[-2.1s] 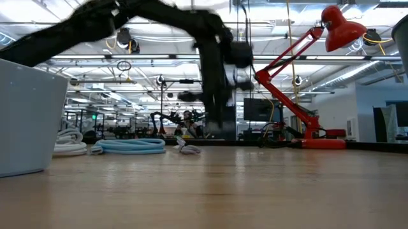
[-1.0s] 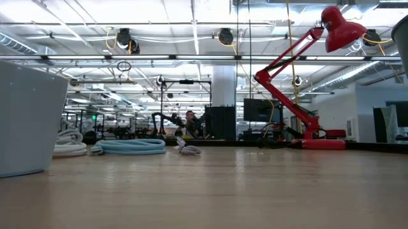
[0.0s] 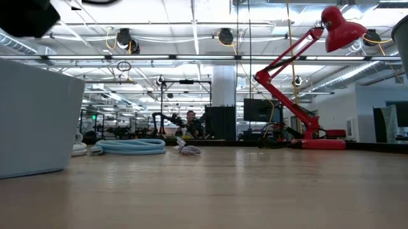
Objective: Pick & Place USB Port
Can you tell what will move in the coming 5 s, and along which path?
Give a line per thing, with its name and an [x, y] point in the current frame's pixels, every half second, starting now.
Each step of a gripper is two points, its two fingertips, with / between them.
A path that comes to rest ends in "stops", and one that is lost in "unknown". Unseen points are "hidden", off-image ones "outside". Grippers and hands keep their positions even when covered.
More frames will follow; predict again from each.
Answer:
light blue coiled cable: [129, 146] [129, 146] [129, 146] [127, 147] [126, 147] [135, 144] [181, 14] [165, 10] [153, 6] [149, 4] [144, 1]
large white coiled cable: [59, 149] [59, 149] [59, 149] [59, 149] [59, 149] [50, 149] stops
left gripper: outside [45, 17]/[68, 10] [106, 68]/[120, 69] [95, 108]/[113, 108] [85, 149]/[107, 148] [107, 144]/[116, 142] [153, 27]/[160, 22] [147, 23]/[155, 20] [143, 20]/[152, 18] outside outside

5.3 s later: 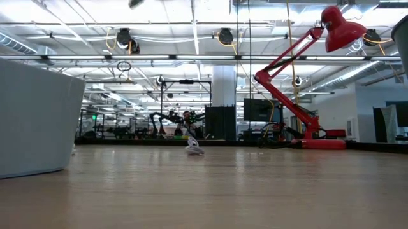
light blue coiled cable: [142, 0] [250, 15] [358, 29] hidden hidden hidden hidden hidden hidden hidden hidden
dark green plastic basket: [404, 42] [404, 42] [404, 42] [397, 56] [391, 69] [385, 83] stops

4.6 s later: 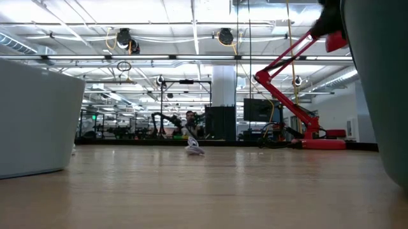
dark green plastic basket: [385, 83] [385, 83] [385, 83] [385, 83] [385, 83] [386, 83] [388, 81] [393, 75] [397, 71] stops

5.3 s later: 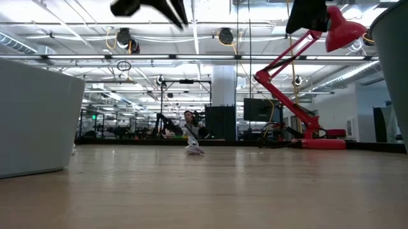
left gripper: [182, 29]/[187, 25] [201, 122]/[211, 117] [186, 138]/[207, 134] [181, 153]/[199, 151] outside outside outside outside [17, 56]/[36, 52] [38, 85]/[53, 83] [34, 107]/[53, 105]

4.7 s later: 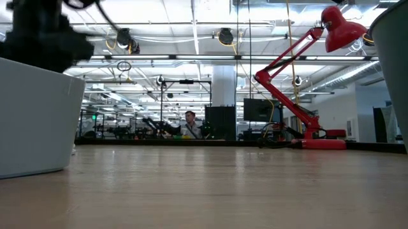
large white coiled cable: [50, 149] [50, 149] [50, 149] [50, 149] [66, 143] [96, 97] [155, 37] [192, 15] [201, 15] [204, 12] hidden
left gripper: [37, 99]/[54, 97] [32, 113]/[52, 110] [28, 125]/[50, 122] [31, 141]/[50, 139] [47, 145]/[59, 142] [75, 105]/[84, 103] [133, 52]/[141, 51] [171, 32]/[180, 31] [183, 33]/[192, 31] [191, 31]/[200, 29] outside
right gripper: outside outside outside outside outside outside outside outside [247, 19]/[247, 0] [229, 3]/[231, 0] outside

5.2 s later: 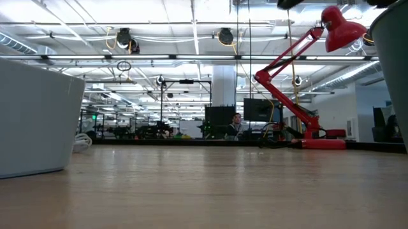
large white coiled cable: hidden hidden hidden hidden hidden hidden [392, 69] hidden hidden [404, 70] hidden
dark green plastic basket: [397, 71] [397, 71] [397, 71] [397, 71] [397, 71] [397, 75] [385, 95] [382, 99] stops

